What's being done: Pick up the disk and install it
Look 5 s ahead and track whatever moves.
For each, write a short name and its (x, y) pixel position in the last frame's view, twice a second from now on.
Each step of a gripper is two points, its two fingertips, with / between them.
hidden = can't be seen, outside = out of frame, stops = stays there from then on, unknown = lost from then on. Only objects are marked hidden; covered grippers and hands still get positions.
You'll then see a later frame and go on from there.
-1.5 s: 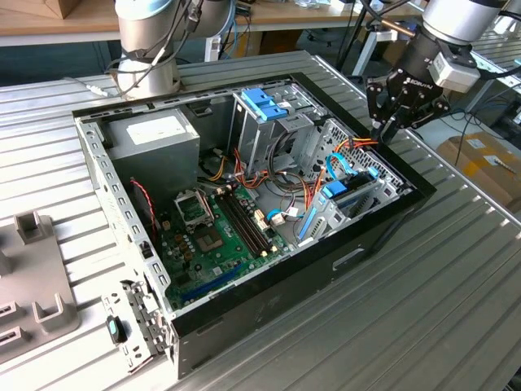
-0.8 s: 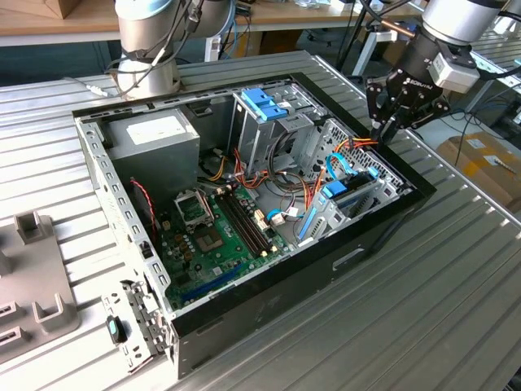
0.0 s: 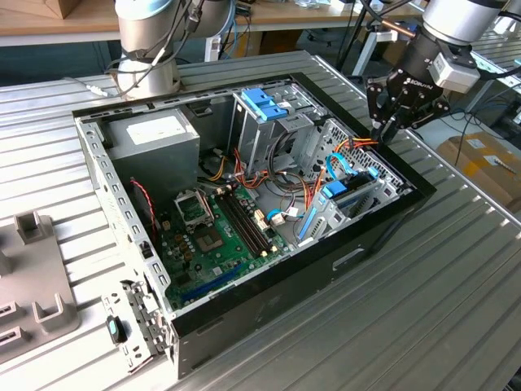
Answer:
black power cable connector: (380, 143) (380, 142) (380, 142) (380, 142) (380, 141) (380, 140) (381, 139) (377, 140) (371, 141) (365, 143) (360, 145)
gripper: (375, 136)/(386, 139) (378, 137)/(384, 138) (379, 137)/(383, 138) (379, 137)/(383, 138) (379, 137)/(383, 138) (381, 134)/(385, 135) (382, 133)/(385, 134) (378, 134)/(382, 135) (371, 137)/(375, 138) (364, 139)/(368, 140) (359, 141)/(363, 142)

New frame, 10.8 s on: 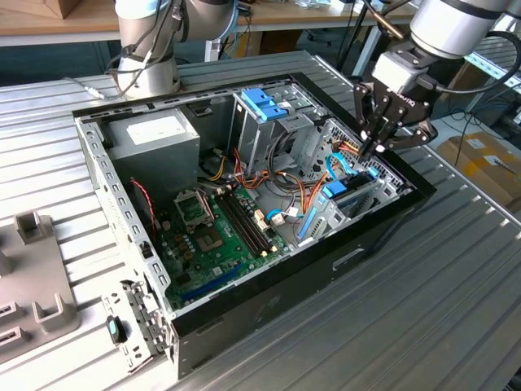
black power cable connector: (362, 157) (361, 161) (361, 165) (361, 165) (360, 166) stops
gripper: (366, 152)/(370, 155) (365, 155)/(369, 158) (365, 159)/(368, 162) (365, 160)/(368, 162) (364, 162)/(367, 164) (363, 164)/(366, 166) stops

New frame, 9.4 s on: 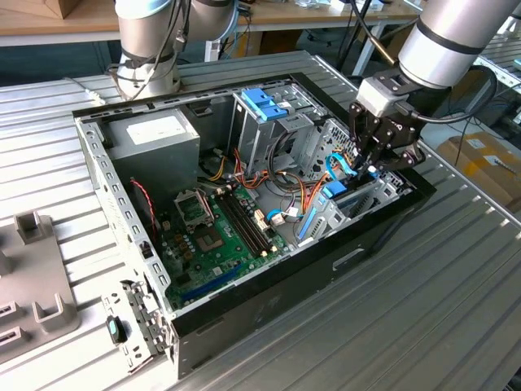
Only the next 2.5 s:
gripper: (359, 168)/(365, 174) (357, 165)/(368, 176) (361, 158)/(372, 169) (363, 155)/(375, 166) (362, 155)/(373, 167) (354, 158)/(366, 170)

